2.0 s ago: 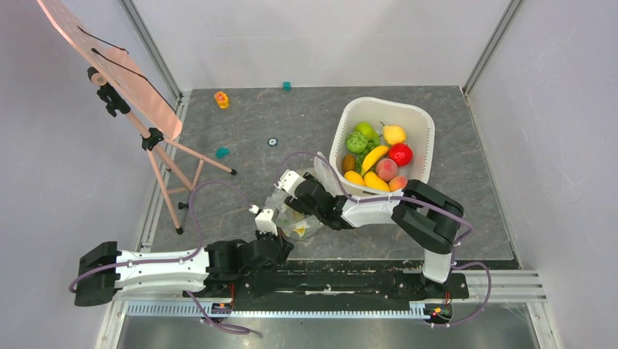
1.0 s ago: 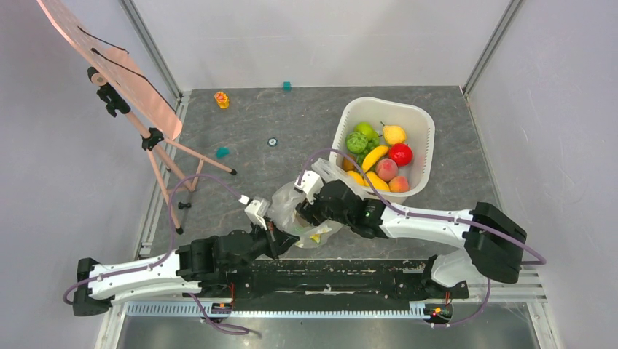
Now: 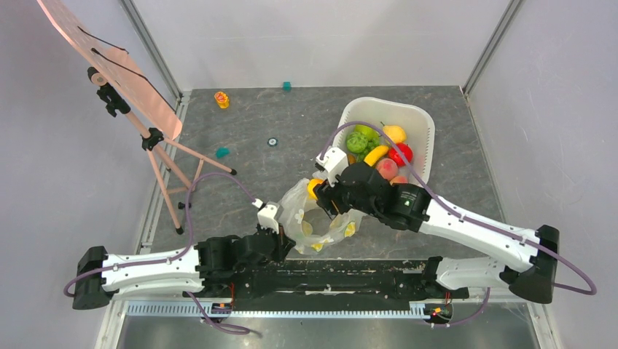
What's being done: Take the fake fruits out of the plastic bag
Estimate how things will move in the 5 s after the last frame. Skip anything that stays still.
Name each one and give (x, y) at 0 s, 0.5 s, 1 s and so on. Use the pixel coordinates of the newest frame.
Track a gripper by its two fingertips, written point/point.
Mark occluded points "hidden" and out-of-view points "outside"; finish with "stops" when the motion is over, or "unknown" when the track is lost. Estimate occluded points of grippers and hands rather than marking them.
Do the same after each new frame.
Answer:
orange fake mango: (316, 189) (339, 157) (386, 161) (392, 159) (390, 154) hidden (388, 146) stops
robot's left gripper: (295, 242)/(295, 242) (291, 241)/(291, 241) (274, 231)/(279, 232) (296, 219)/(302, 222) (318, 227)/(323, 230) (314, 227)/(320, 231) (305, 232)/(308, 234) (300, 237)/(302, 238) (299, 240)/(299, 240) stops
robot's right gripper: (319, 201)/(333, 185) (335, 172)/(353, 161) (379, 152)/(398, 149) (381, 154)/(399, 151) (378, 156)/(402, 152) (366, 146)/(393, 140) (329, 206)/(343, 193) (312, 231)/(316, 224) (316, 238)/(318, 235) (318, 238)/(322, 233) (308, 221)/(319, 209)

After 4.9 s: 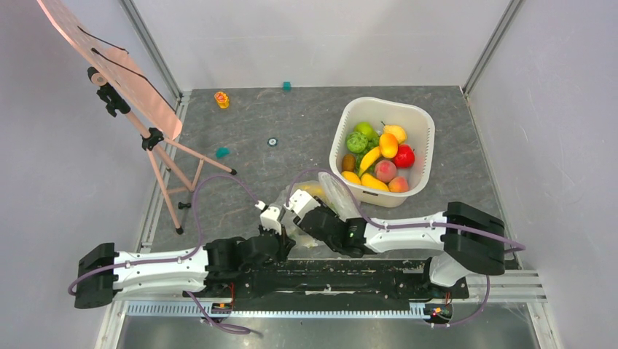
translucent plastic bag: (318, 212) (314, 212) (313, 213) (312, 214) (311, 213) (311, 210) (302, 226) (300, 231) (302, 231) (301, 232) (296, 232)
long yellow fake banana: (317, 194) (311, 193) (311, 193) (311, 193) (311, 193) (312, 190) (310, 212) (316, 218) (320, 220) (318, 220) (313, 218)
robot's left gripper: (294, 241)/(294, 241) (295, 234)/(299, 235) (302, 229)/(310, 232) (304, 226)/(312, 228) (303, 224)/(311, 226) (299, 224)/(307, 226) (300, 225)/(307, 227) (298, 227)/(306, 229) (292, 230)/(303, 231) (285, 229)/(297, 229) (280, 229)/(294, 228)
robot's right gripper: (309, 220)/(318, 209) (309, 216)/(325, 191) (324, 217)/(346, 194) (330, 215)/(353, 197) (327, 219)/(348, 202) (332, 213)/(333, 213) (319, 238)/(319, 238) (309, 242)/(328, 224) (334, 213)/(340, 210) (341, 216)/(344, 214) (330, 213)/(331, 212)

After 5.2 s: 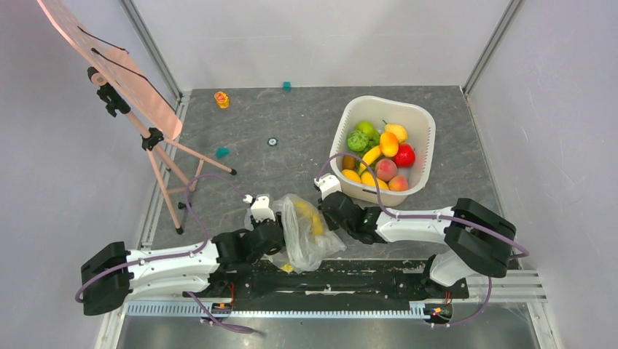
translucent plastic bag: (295, 231) (291, 230) (287, 226) (286, 226) (287, 226) (288, 227) (293, 223) (288, 218) (278, 214) (282, 222) (284, 220)
long yellow fake banana: (311, 217) (309, 219) (308, 220) (307, 222) (305, 223) (301, 224) (296, 219) (290, 214) (279, 202) (285, 215) (289, 215)
robot's left gripper: (279, 229)/(293, 228) (282, 225)/(295, 224) (286, 225)/(299, 223) (291, 225)/(303, 224) (296, 228)/(307, 227) (302, 227)/(310, 227) (294, 219)/(302, 220) (288, 214)/(296, 217) (279, 204)/(286, 206) (282, 216)/(290, 216) (289, 216)/(297, 217)
robot's right gripper: (325, 214)/(327, 212) (322, 222)/(323, 221) (316, 230)/(317, 229) (311, 234)/(312, 233) (307, 235)/(308, 234) (311, 234)/(312, 233) (325, 224)/(328, 223) (335, 220)/(338, 219) (337, 216)/(349, 210) (328, 231)/(346, 214) (321, 252)/(334, 232)

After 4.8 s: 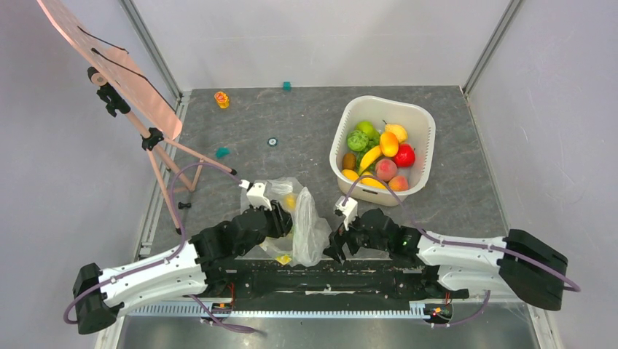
translucent plastic bag: (285, 221) (283, 219) (290, 208) (285, 201) (283, 197) (280, 176) (281, 184) (280, 199) (287, 225) (292, 222) (297, 223)
long yellow fake banana: (289, 215) (290, 214) (286, 197) (274, 193) (267, 192) (290, 204) (292, 190) (305, 174) (346, 149) (373, 151) (374, 153)
robot's left gripper: (288, 215)/(295, 216) (290, 216)/(297, 216) (284, 200)/(291, 200) (272, 195)/(278, 196) (262, 191)/(267, 192) (291, 209)/(296, 210) (293, 195)/(297, 198) (304, 181)/(310, 186) (347, 153)/(355, 157) (376, 149)/(384, 153) (375, 153)/(382, 156)
robot's right gripper: (323, 251)/(336, 232) (321, 237)/(321, 237) (324, 233)/(324, 233) (324, 229)/(324, 229) (334, 227)/(334, 227) (330, 218)/(330, 218) (332, 223)/(332, 223) (337, 227)/(337, 227) (350, 244)/(350, 244) (351, 246)/(351, 246) (354, 249)/(354, 248)

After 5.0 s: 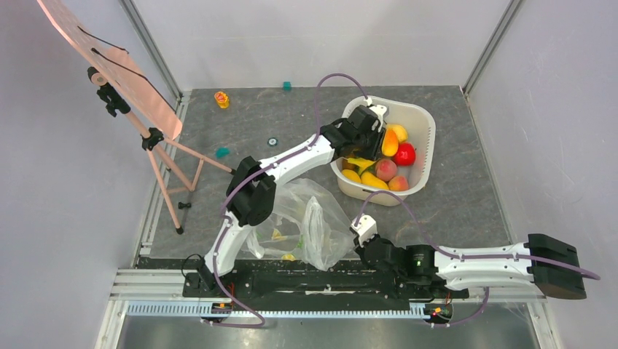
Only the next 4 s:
translucent plastic bag: (297, 223) (298, 223) (296, 224) (285, 236) (287, 246) (269, 196) (265, 165) (267, 161) (272, 165)
robot's left gripper: (374, 154)/(381, 157) (365, 153)/(383, 160) (366, 103)/(392, 113) (306, 93)/(328, 112) (291, 123)/(311, 142) (267, 132)/(287, 151) (271, 160)/(292, 173) (276, 200)/(297, 206) (270, 211)/(292, 215)
robot's right gripper: (354, 248)/(354, 248) (355, 248)/(355, 248) (359, 243)/(359, 243) (347, 212)/(347, 212) (337, 211)/(337, 210) (314, 150)/(328, 142) (331, 167)/(359, 151) (361, 198)/(389, 187) (366, 208)/(394, 199)

